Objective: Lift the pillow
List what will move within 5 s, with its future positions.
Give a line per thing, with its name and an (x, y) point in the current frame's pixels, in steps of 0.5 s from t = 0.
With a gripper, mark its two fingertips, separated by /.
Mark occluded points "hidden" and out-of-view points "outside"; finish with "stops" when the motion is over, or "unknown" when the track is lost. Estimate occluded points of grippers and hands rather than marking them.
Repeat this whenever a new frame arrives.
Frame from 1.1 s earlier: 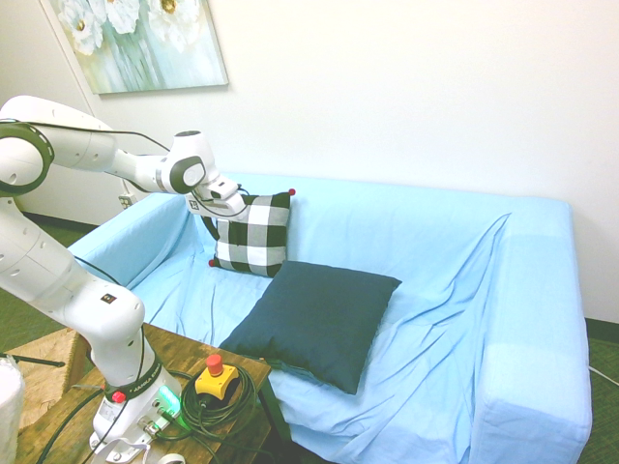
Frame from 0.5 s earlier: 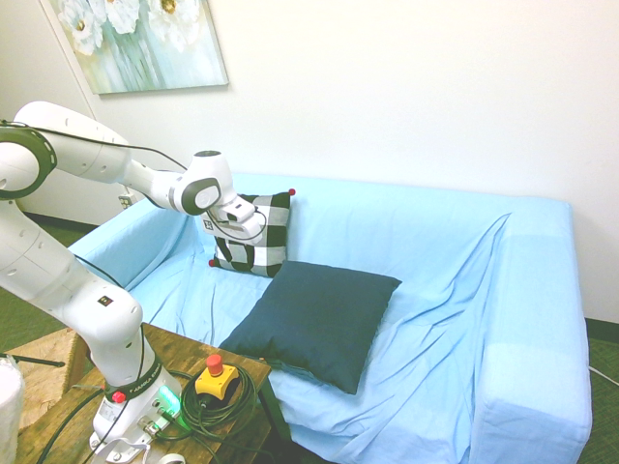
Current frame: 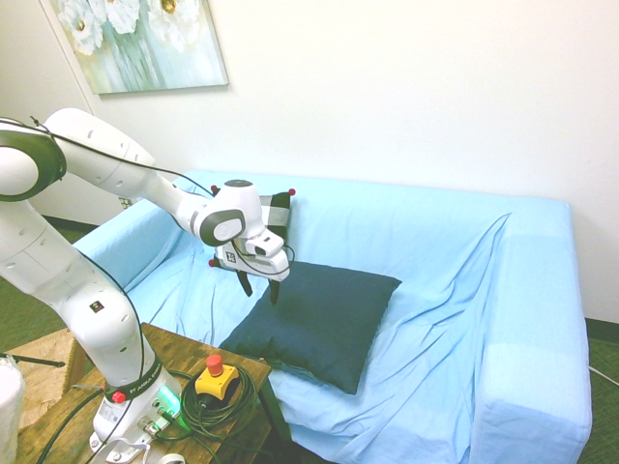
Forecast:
teal striped pillow: (317, 320) (317, 320) (317, 320) (317, 316) (316, 307) (322, 273) (337, 247) (345, 236) stops
gripper: (273, 301)/(251, 294) (284, 351)/(262, 341) (282, 386)/(260, 375) (292, 375)/(272, 363) (298, 333)/(278, 324) (316, 266)/(296, 260) (339, 219)/(320, 215) (353, 196)/(335, 193) (358, 192)/(340, 187) (342, 201)/(324, 196) (305, 244)/(287, 238)

